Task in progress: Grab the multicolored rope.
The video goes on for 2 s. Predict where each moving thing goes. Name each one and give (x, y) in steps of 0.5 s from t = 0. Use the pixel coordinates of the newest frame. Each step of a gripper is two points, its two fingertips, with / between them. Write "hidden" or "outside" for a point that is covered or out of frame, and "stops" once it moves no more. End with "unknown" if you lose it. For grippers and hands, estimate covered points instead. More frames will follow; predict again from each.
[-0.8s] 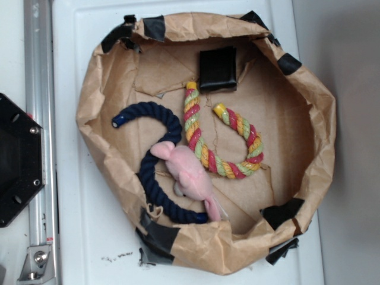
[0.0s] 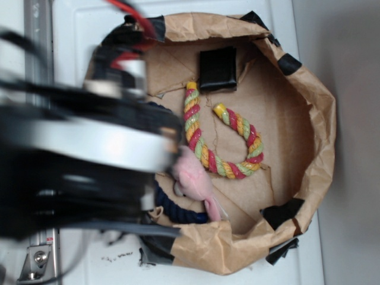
multicolored rope: (221, 137) (220, 138) (220, 140) (220, 144) (221, 150)
pink plush toy: (189, 176) (188, 176) (186, 177) (184, 179) (181, 183)
robot's right gripper: (119, 104)/(122, 189) (243, 82)/(224, 141) (253, 92)/(238, 143) (242, 126)/(225, 174) (242, 145)/(229, 177)

